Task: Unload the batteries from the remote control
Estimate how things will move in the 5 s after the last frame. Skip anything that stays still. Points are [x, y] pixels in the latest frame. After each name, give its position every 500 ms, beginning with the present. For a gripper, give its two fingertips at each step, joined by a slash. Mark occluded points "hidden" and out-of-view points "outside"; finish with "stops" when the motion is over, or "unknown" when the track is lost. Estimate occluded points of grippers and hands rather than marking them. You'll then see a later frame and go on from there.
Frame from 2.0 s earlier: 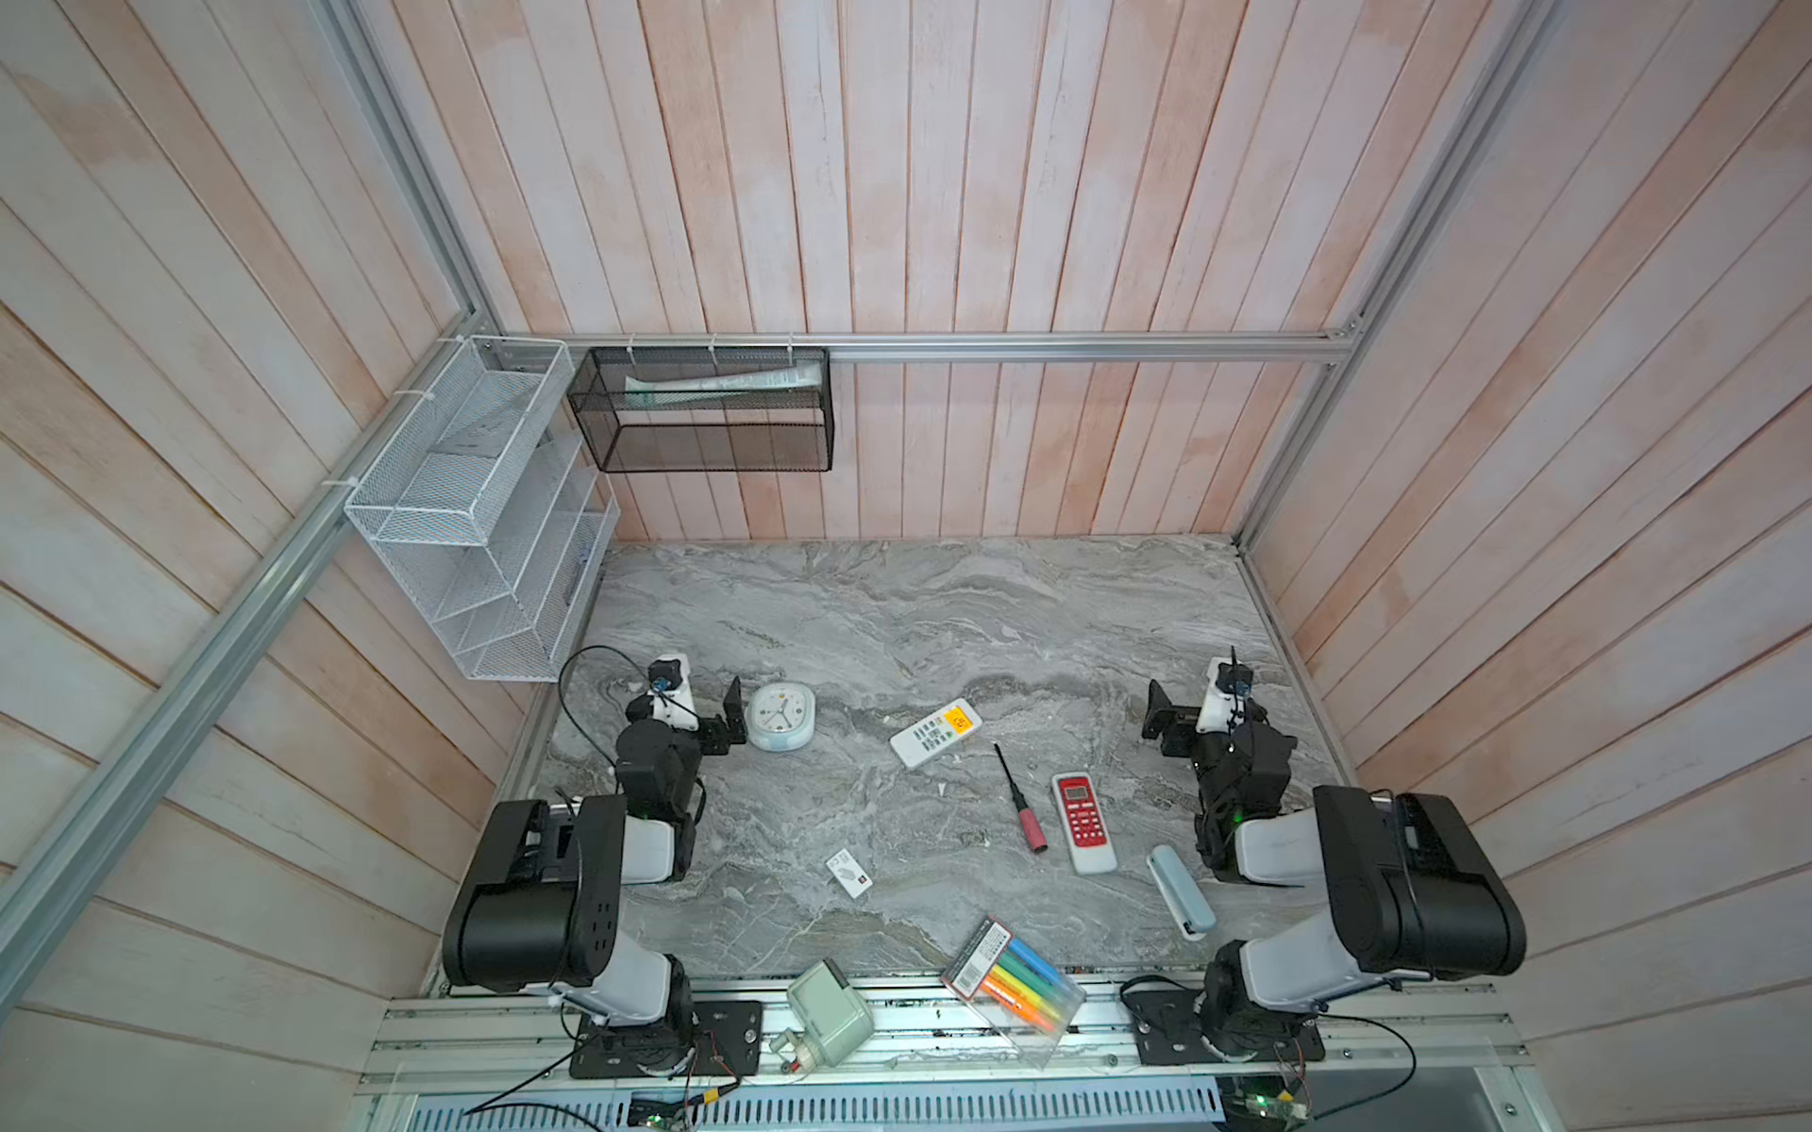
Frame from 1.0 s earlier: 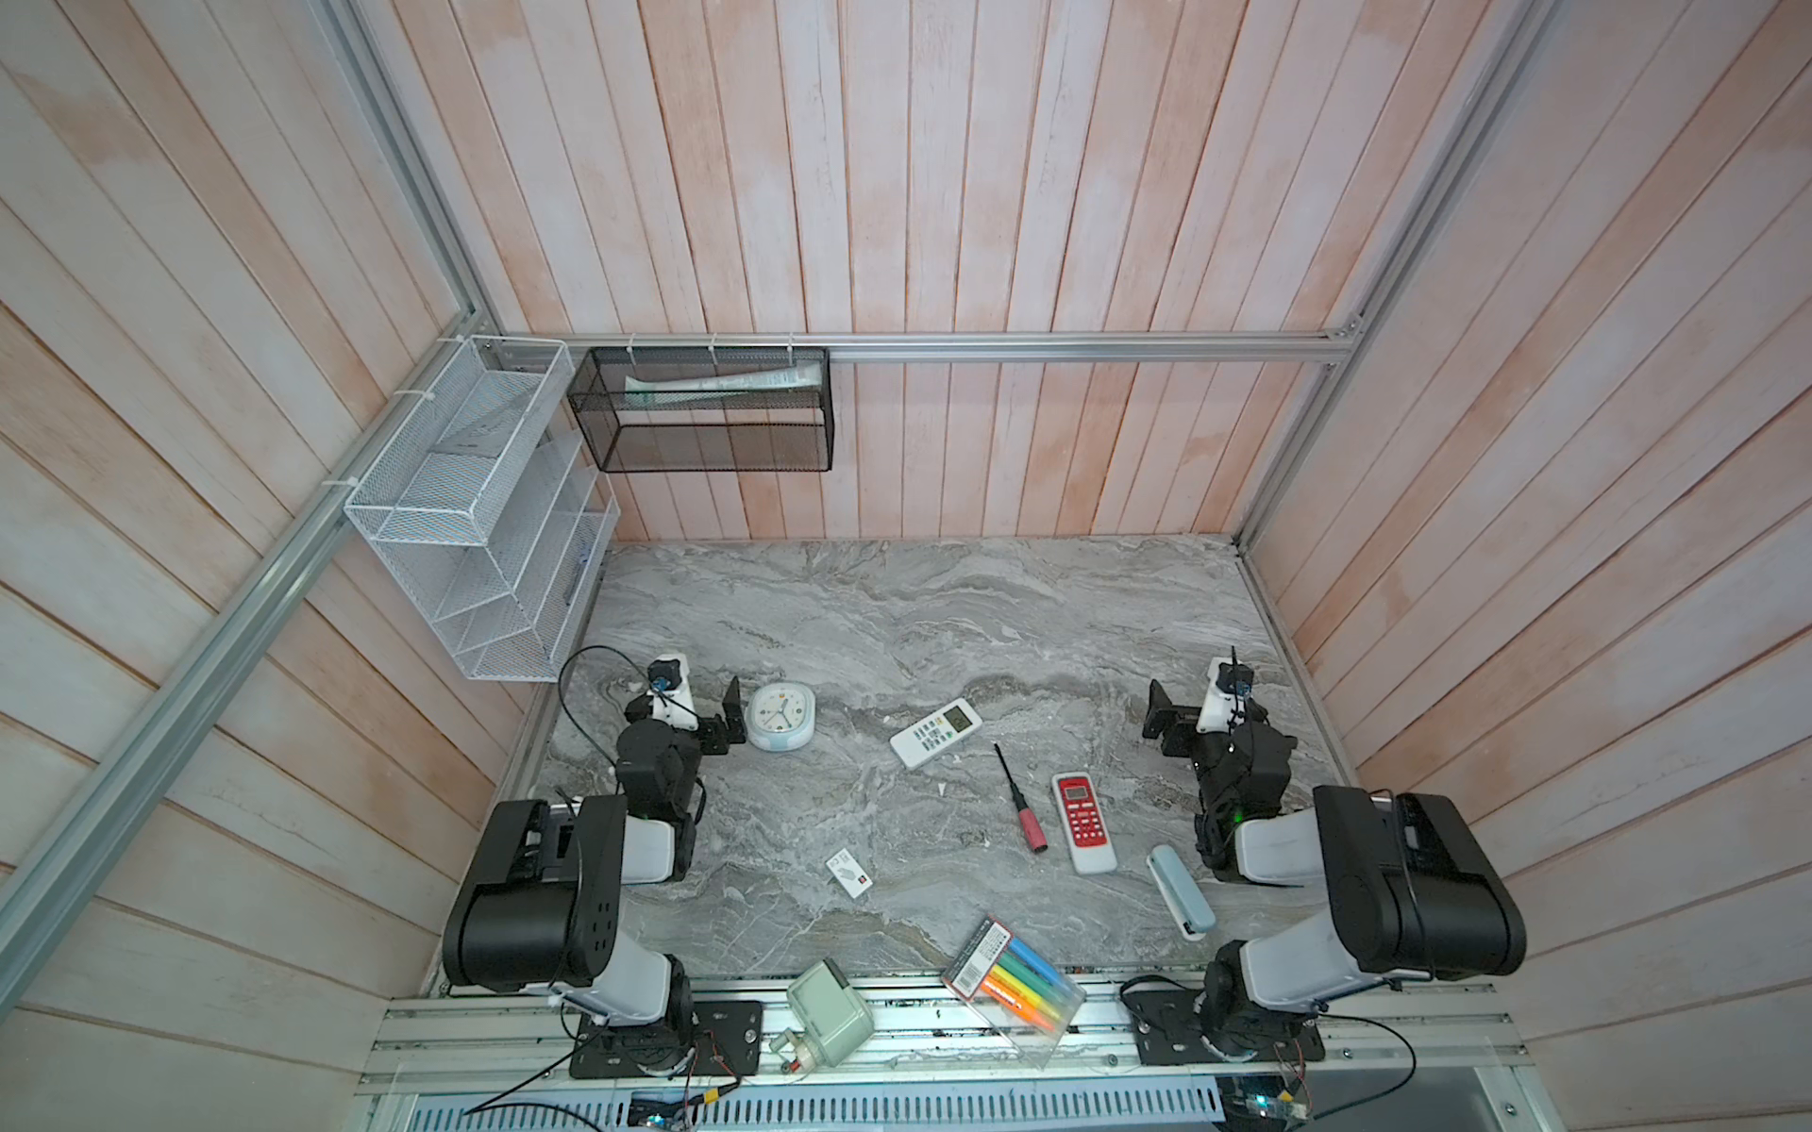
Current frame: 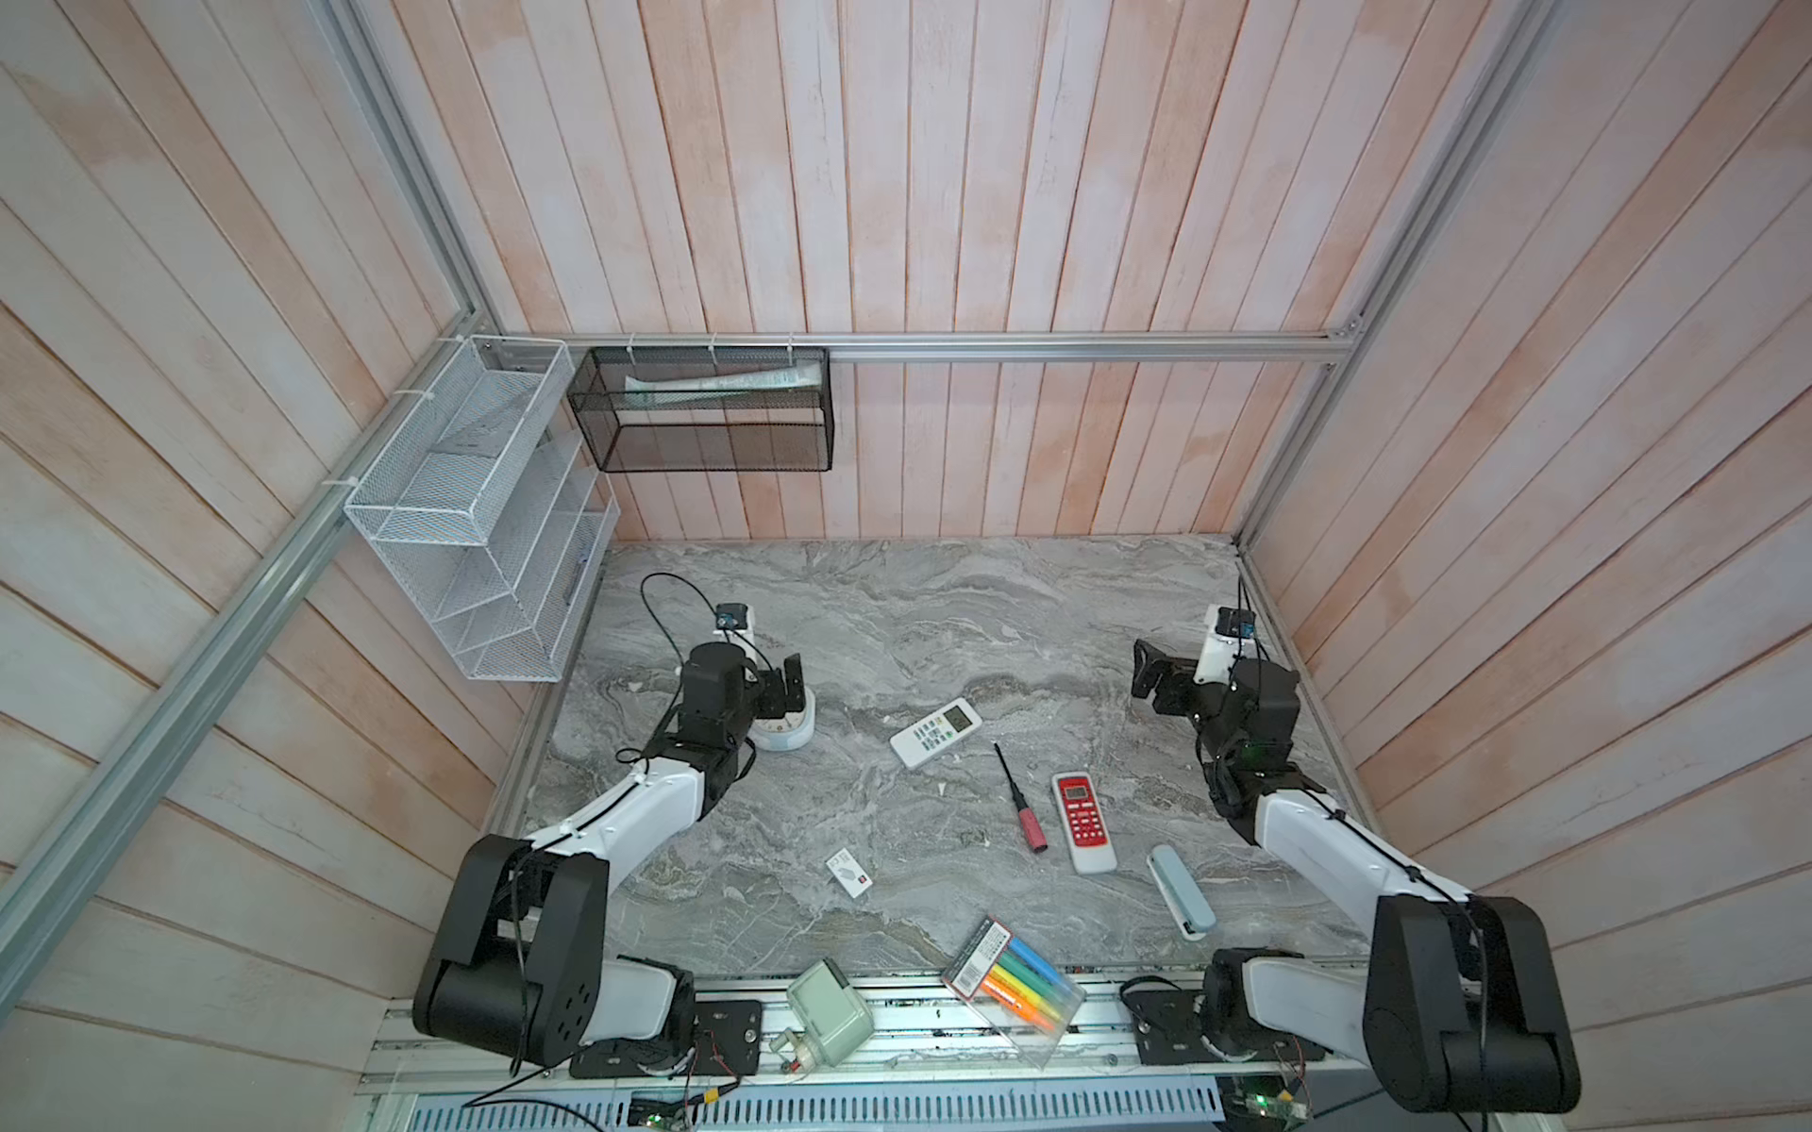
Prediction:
white remote control: [934, 733] [934, 733] [934, 733] [934, 733] [934, 733] [934, 721] [942, 687] [942, 665] [940, 651] stops
left gripper: [796, 651]/[750, 651] [937, 705]/[906, 693] [963, 733]/[926, 710] [957, 741]/[923, 716] [954, 744]/[923, 719] [950, 730]/[928, 708] [962, 688]/[926, 675] [965, 659]/[923, 654] [963, 645]/[921, 642] stops
right gripper: [1138, 640]/[1186, 642] [1059, 676]/[1098, 674] [1053, 691]/[1093, 685] [1050, 693]/[1090, 688] [1050, 693]/[1090, 688] [1041, 695]/[1081, 688] [1013, 700]/[1054, 688] [980, 699]/[1018, 682] [951, 685]/[981, 668] [937, 676]/[960, 659] [937, 676]/[954, 665]

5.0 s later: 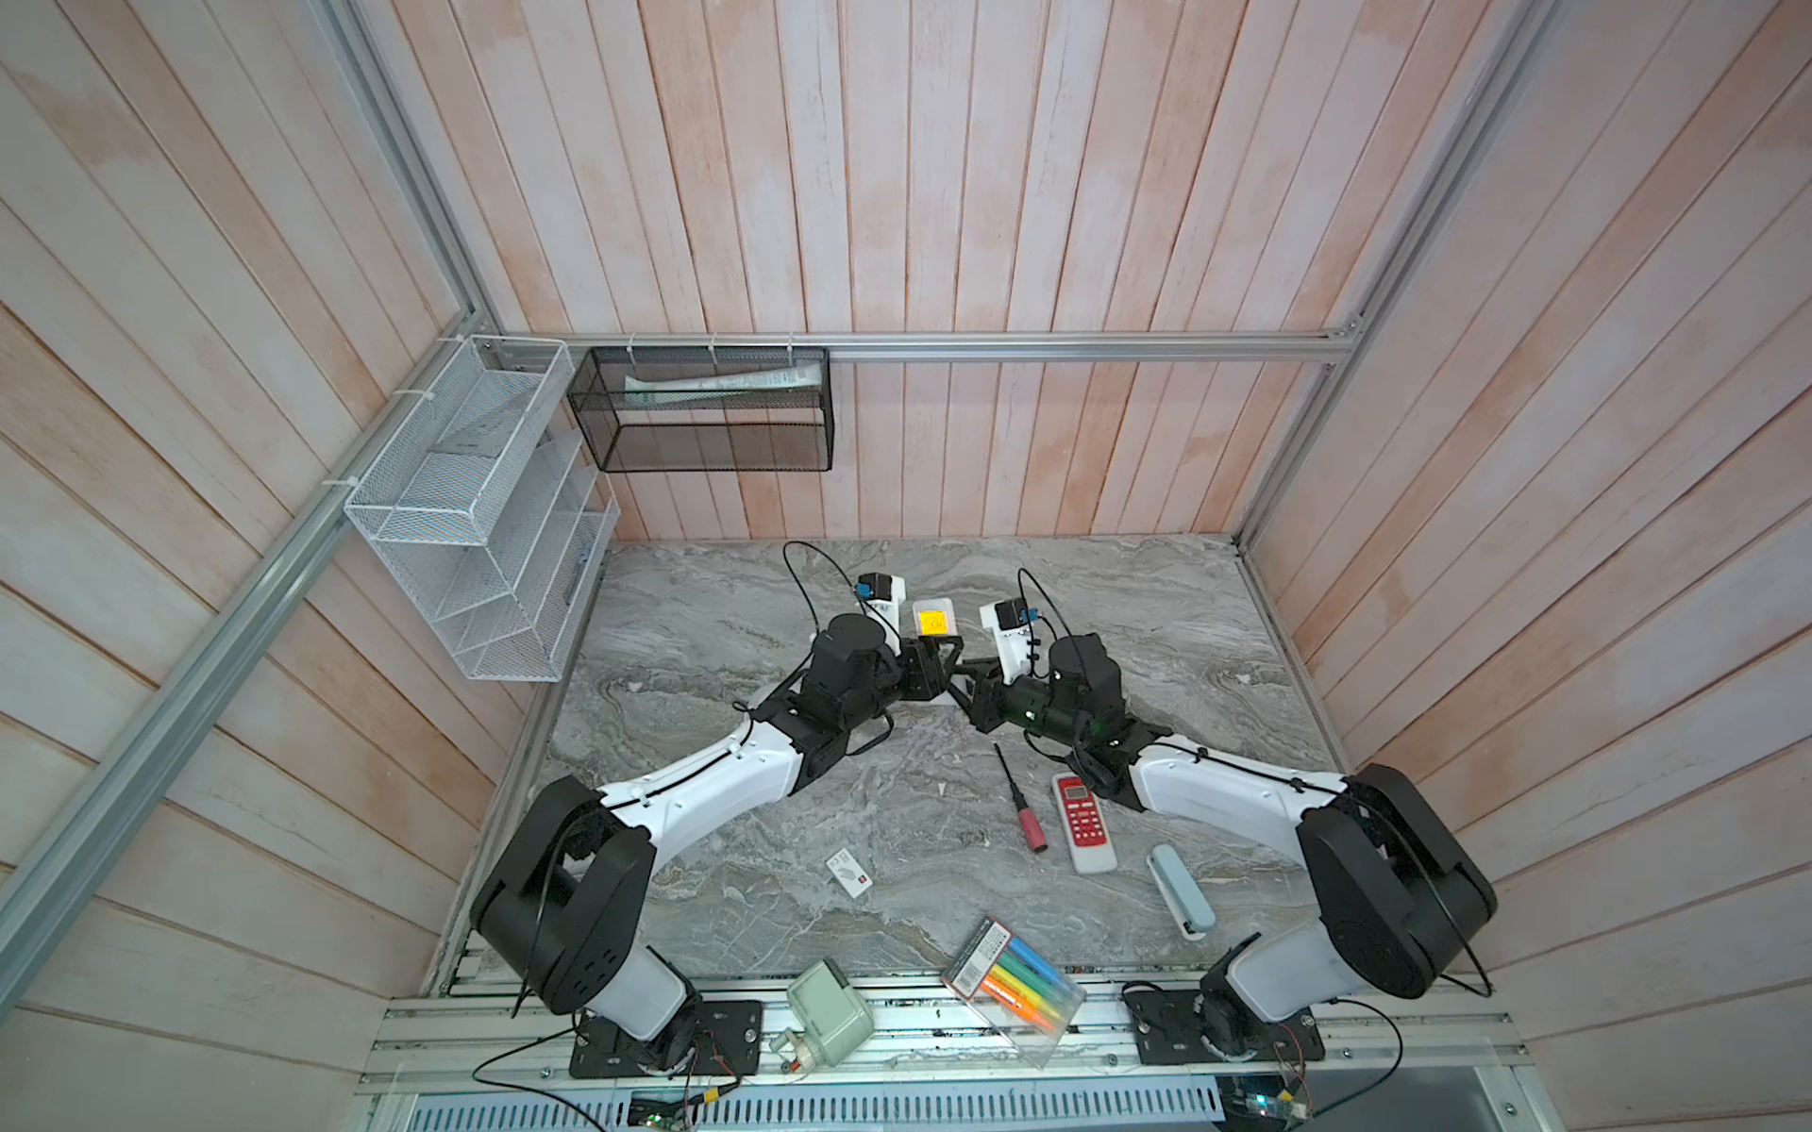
white remote control: [937, 648] [937, 648] [934, 664] [932, 676] [934, 676] [931, 674] [928, 677] [926, 679] [925, 679] [919, 670] [895, 672]
white battery cover: hidden hidden hidden hidden [968, 688] [968, 688] [965, 688] [963, 688] [962, 690] [956, 676] [934, 676]
left gripper: [960, 642]/[917, 642] [974, 637]/[906, 640] [919, 632]/[865, 627] [882, 632]/[838, 619] [911, 651]/[860, 632] [918, 666]/[870, 646] [920, 671]/[877, 654] [917, 674]/[897, 667] [917, 676]/[908, 673] [910, 664]/[902, 666] [888, 667]/[882, 672]

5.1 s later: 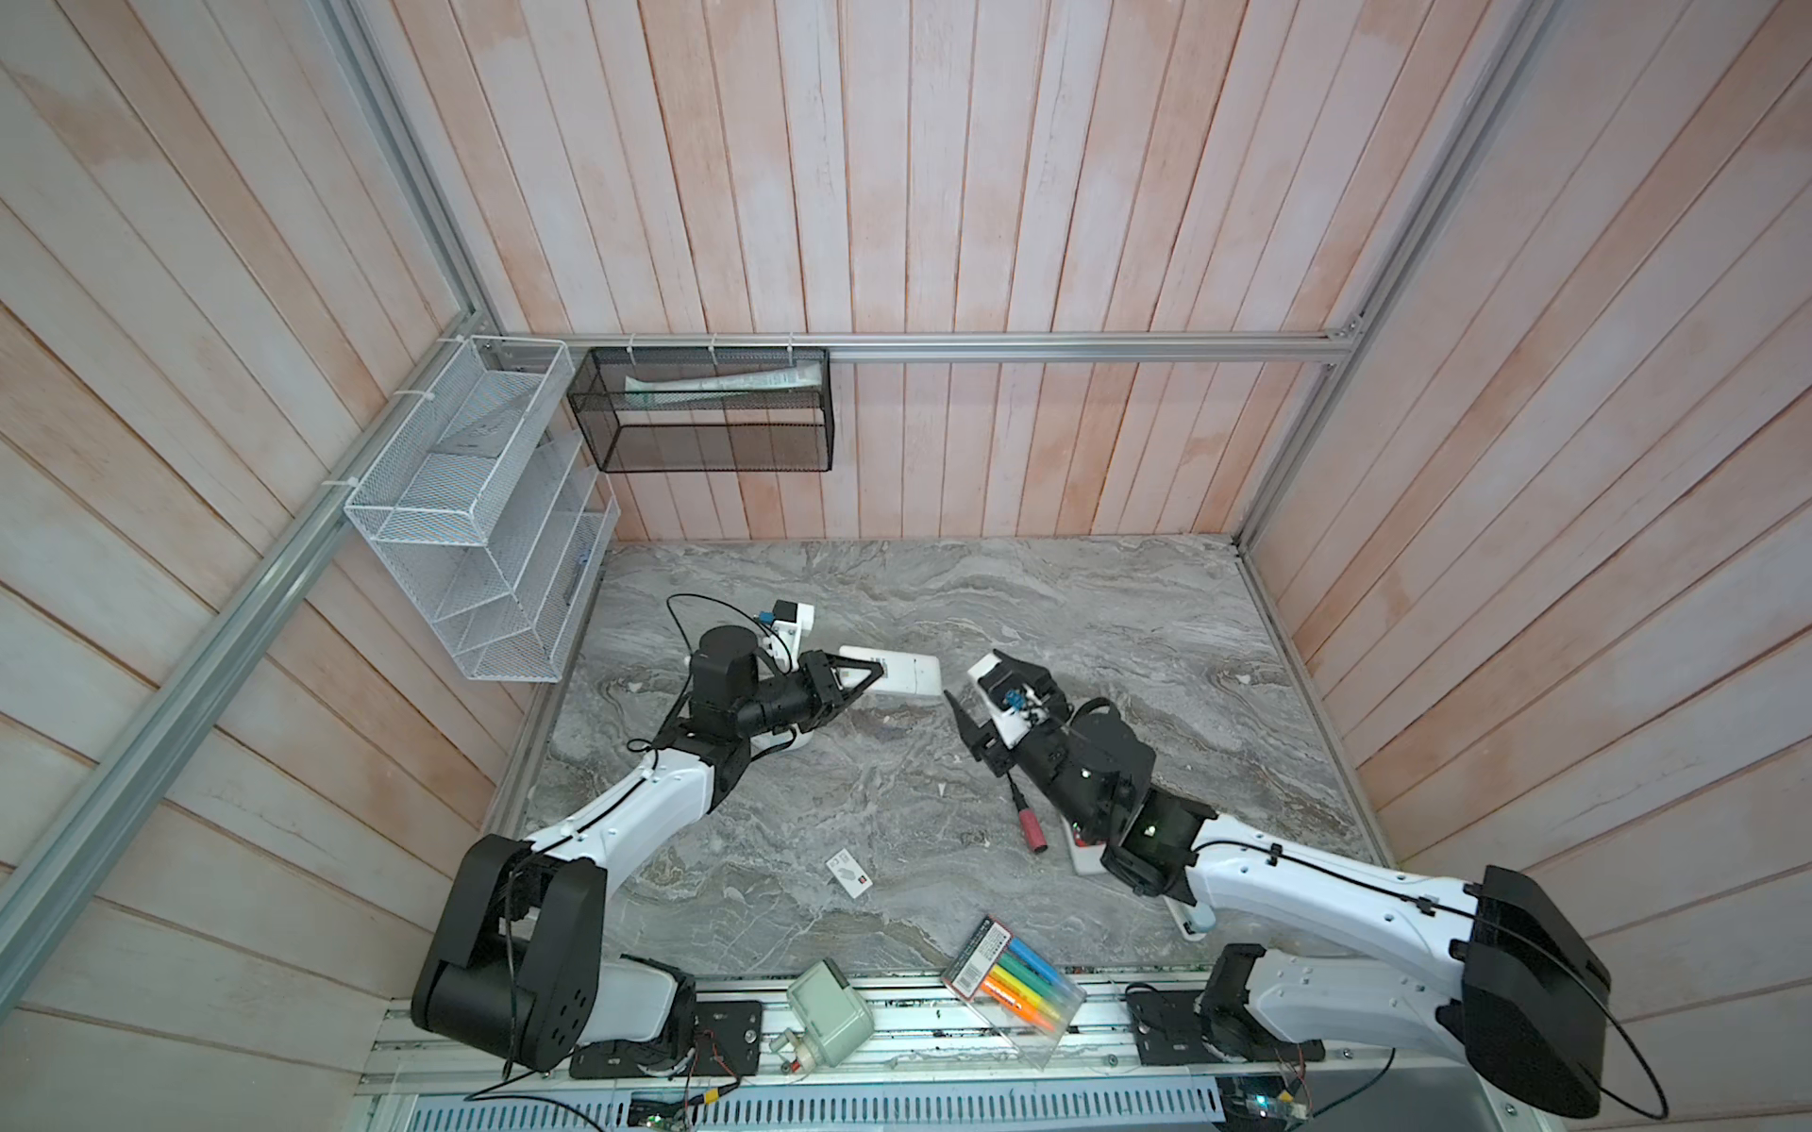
right gripper: [946, 693]/[988, 665] [974, 657]/[1007, 639] [955, 662]/[968, 658] [932, 674]/[940, 668] stops

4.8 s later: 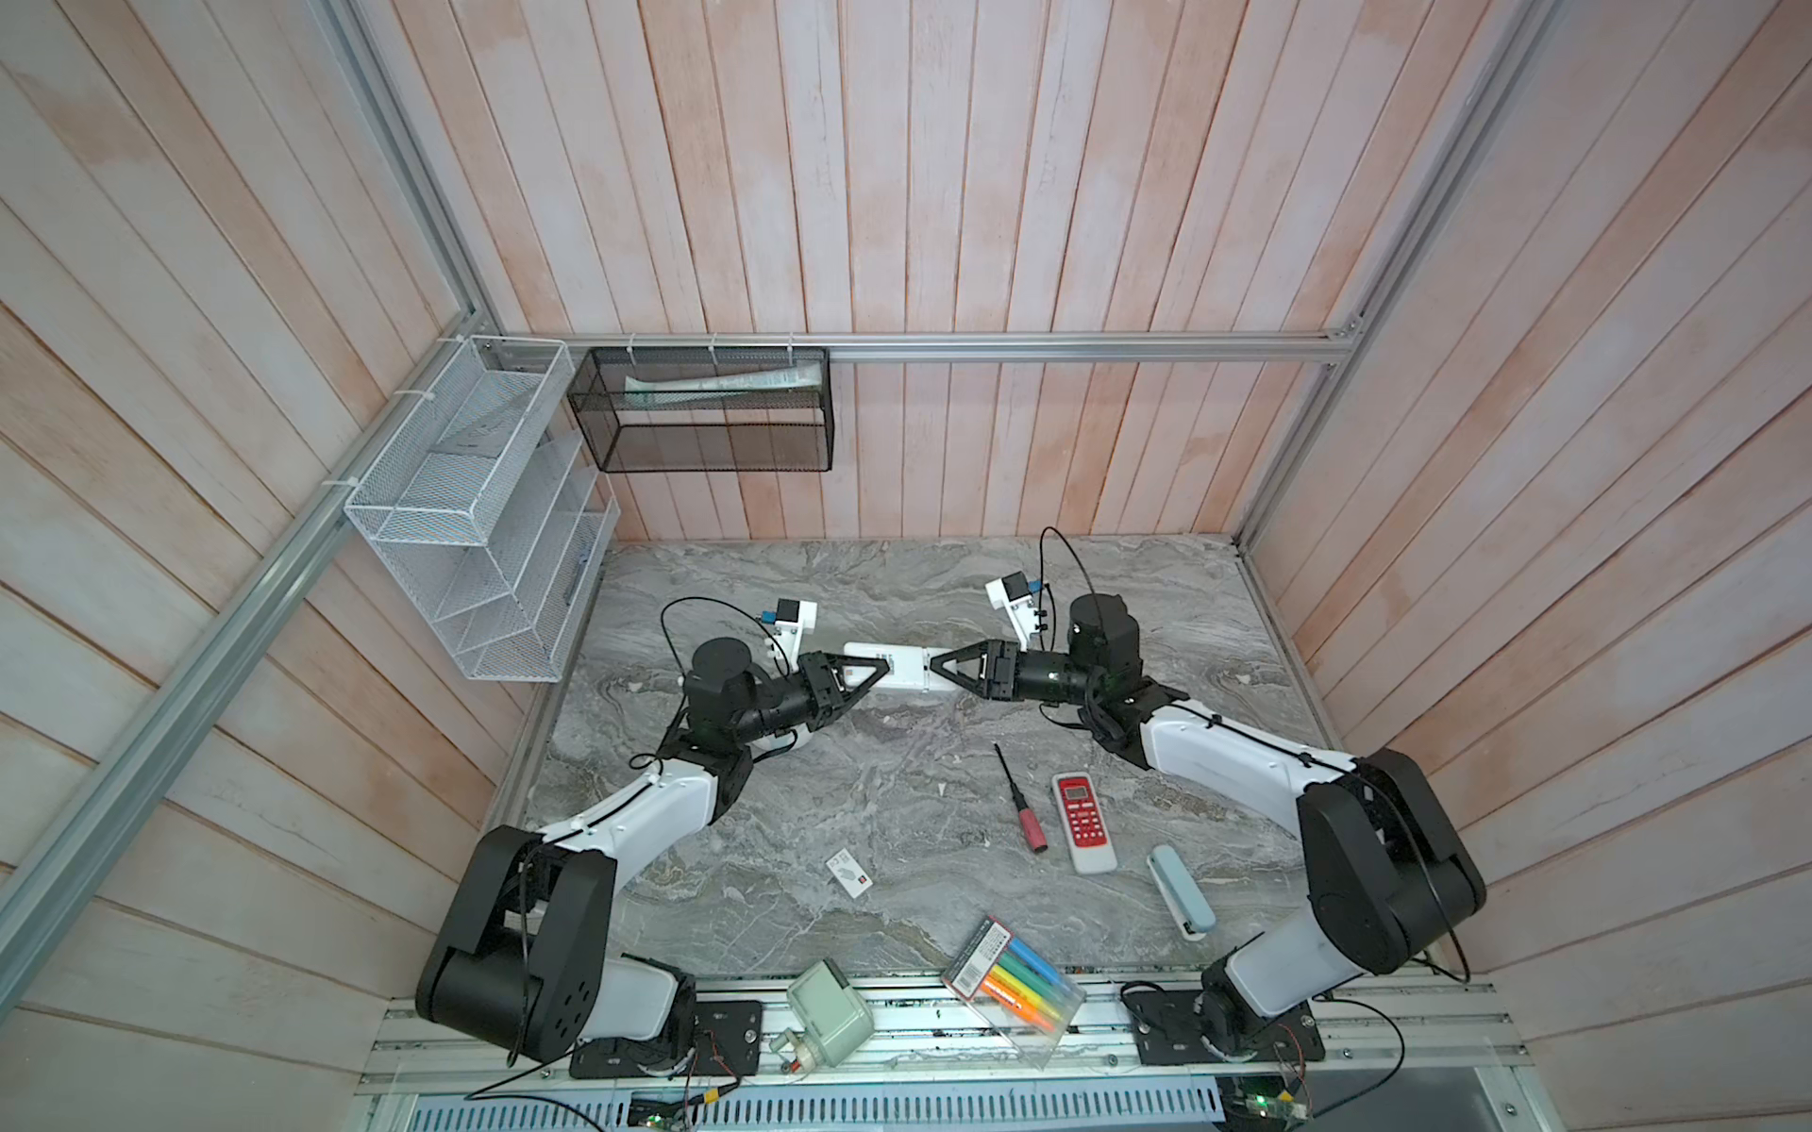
white battery cover: [937, 671] [937, 668] [936, 668] [934, 668] [930, 664] [927, 662] [926, 661] [926, 659] [926, 659] [942, 650] [979, 640]
right gripper: [929, 668]/[934, 662] [940, 671]/[943, 665] [939, 672]/[941, 667] [936, 674]/[939, 668] [933, 672]/[935, 666] [928, 671]/[931, 665] [926, 669]/[929, 663] [924, 668]/[927, 662] [925, 668]/[927, 662] [938, 658]/[941, 653] [973, 651]/[976, 645]

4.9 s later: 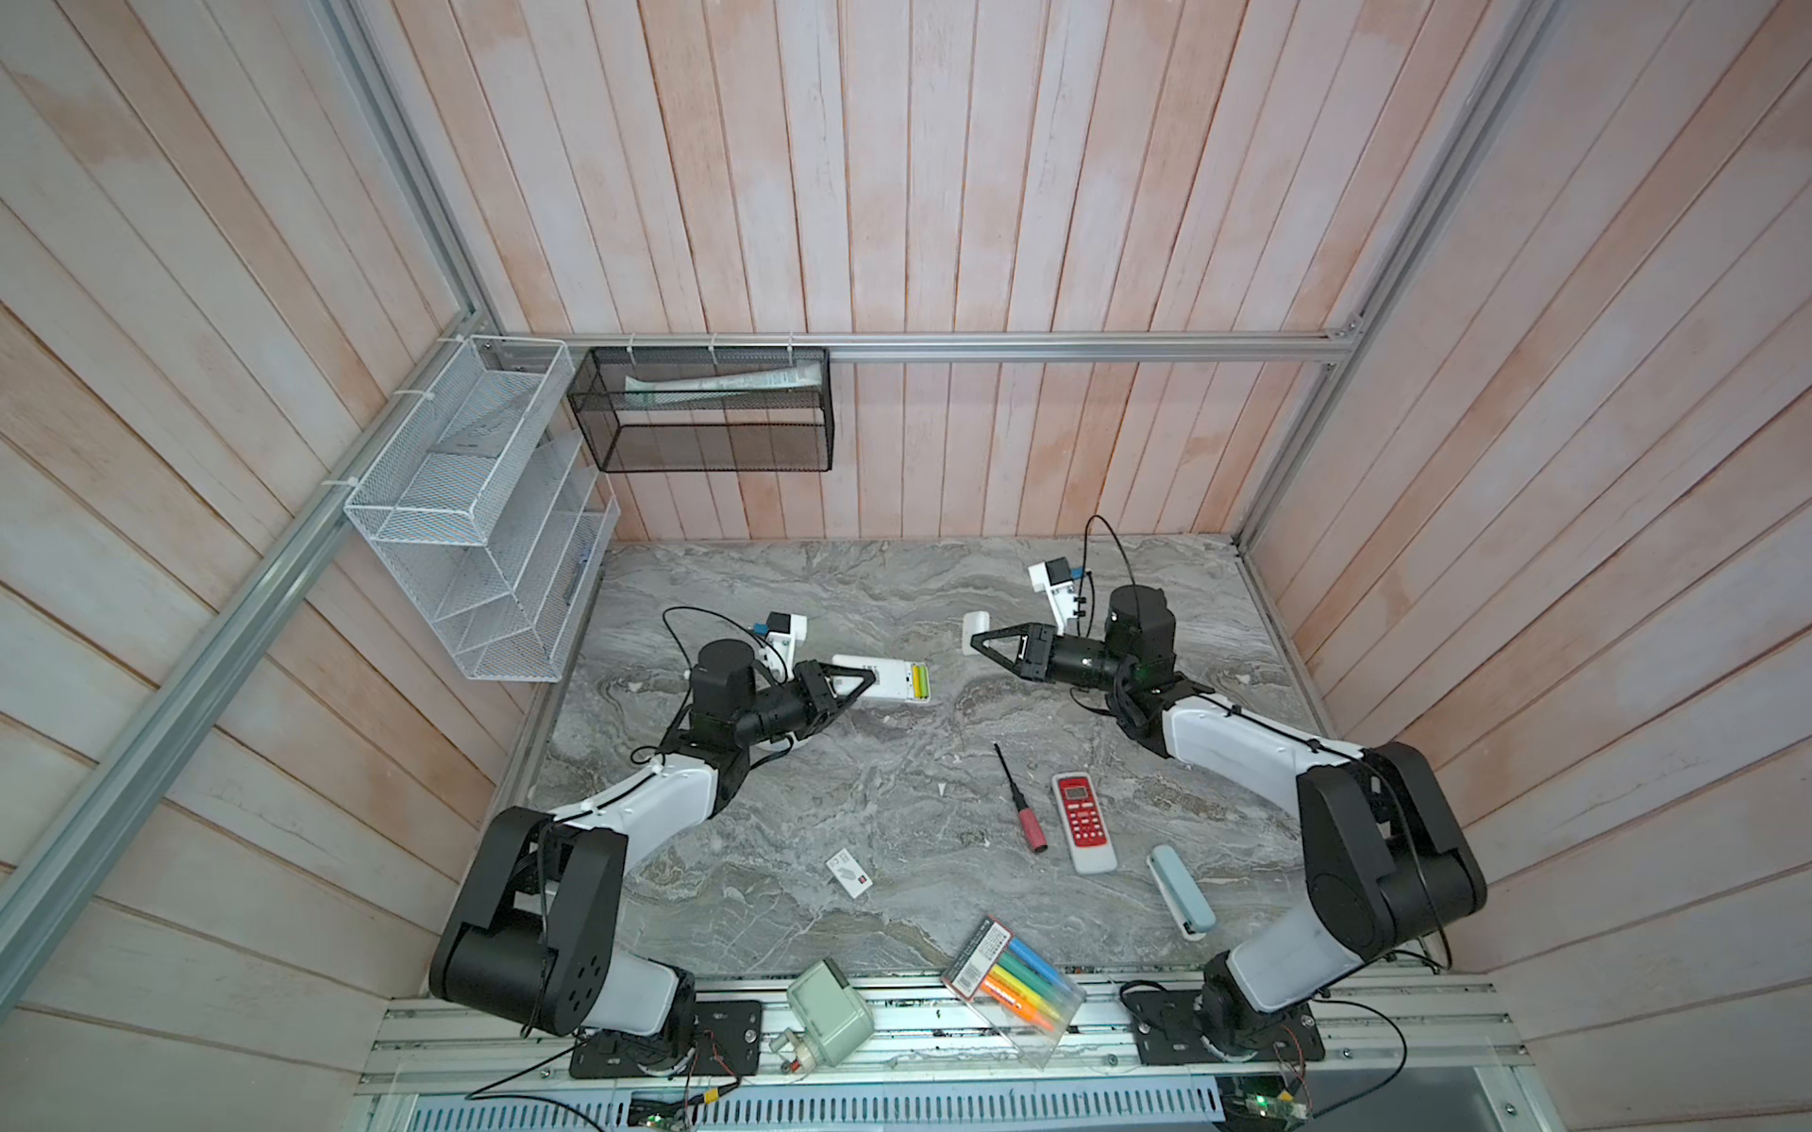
white remote control: [880, 679] [880, 682] [880, 684] [879, 683] [878, 681] [880, 691] [885, 703] [886, 707] [886, 707] [886, 707] [903, 723]
white battery cover: [977, 631] [989, 676] [999, 693] [1007, 702] [1012, 707] [1014, 707] [1014, 707] hidden hidden hidden hidden
left gripper: [875, 674]/[869, 679] [875, 676]/[869, 682] [875, 678]/[869, 684] [874, 678]/[868, 684] [872, 678]/[866, 683] [876, 685]/[870, 691] [880, 696]/[875, 702] [880, 701]/[875, 706] [878, 702]/[872, 707] [880, 705]/[861, 696] [855, 692]/[821, 684]
right gripper: [971, 642]/[974, 637] [983, 685]/[986, 679] [992, 701]/[995, 696] [1001, 709]/[1006, 701] [1015, 702]/[1025, 693] [998, 698]/[1020, 675] [937, 723]/[961, 673] [897, 740]/[914, 683] [880, 733]/[897, 688] [883, 730]/[897, 691] [898, 744]/[912, 706]

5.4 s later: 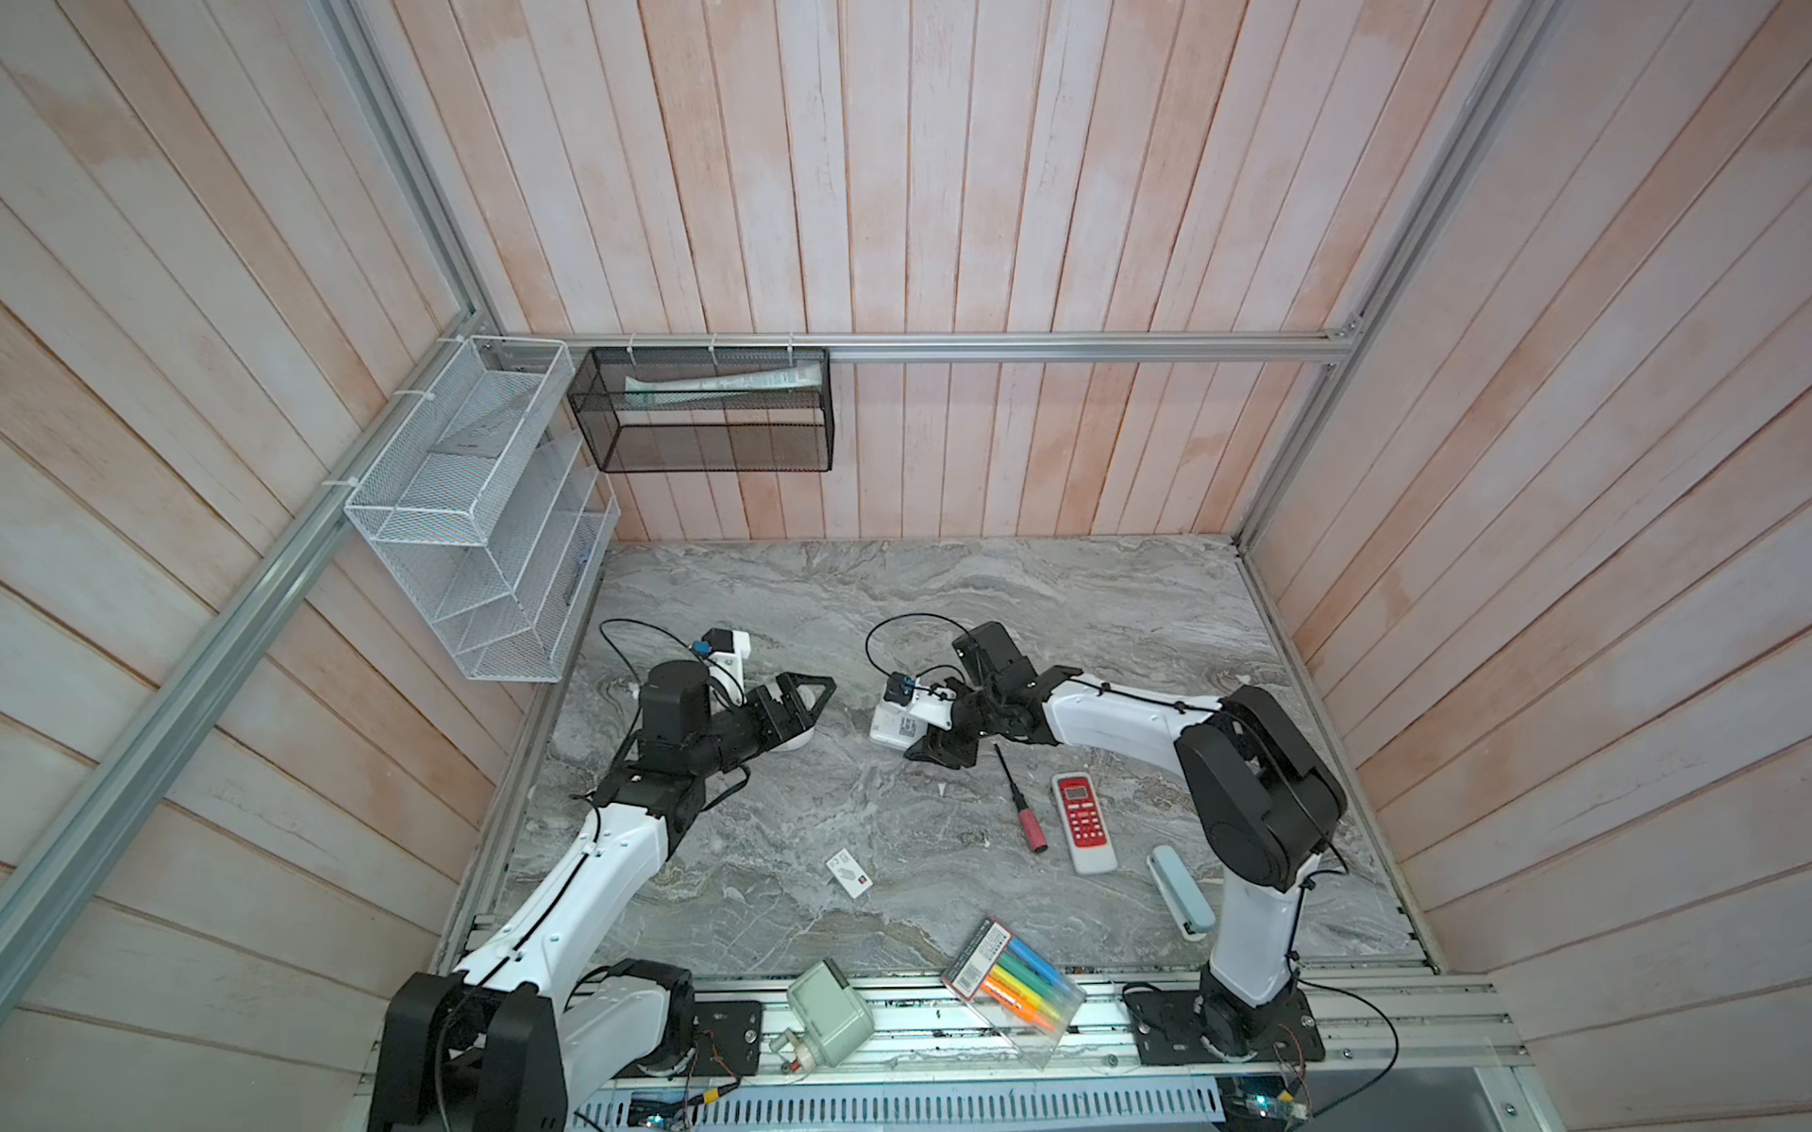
red-handled screwdriver: [1022, 804] [1022, 804] [1022, 804] [1022, 804] [1022, 804] [1022, 804] [1022, 804] [1022, 804] [1021, 804] [1005, 789] [982, 767]
left gripper: [835, 682]/[790, 674] [834, 685]/[787, 677] [835, 689]/[788, 681] [835, 691]/[790, 682] [835, 691]/[790, 682] [839, 693]/[793, 684] [851, 698]/[806, 688] [869, 702]/[824, 688] [884, 705]/[837, 688] [899, 706]/[851, 688] [915, 707]/[866, 688]
right gripper: [909, 756]/[923, 719] [908, 774]/[920, 734] [903, 782]/[914, 743] [899, 784]/[912, 740] [905, 767]/[923, 721] [942, 741]/[973, 709] [987, 759]/[1028, 743] [1005, 803]/[1044, 790] [1019, 829]/[1048, 819] [1009, 818]/[1025, 809] [988, 801]/[1005, 792]

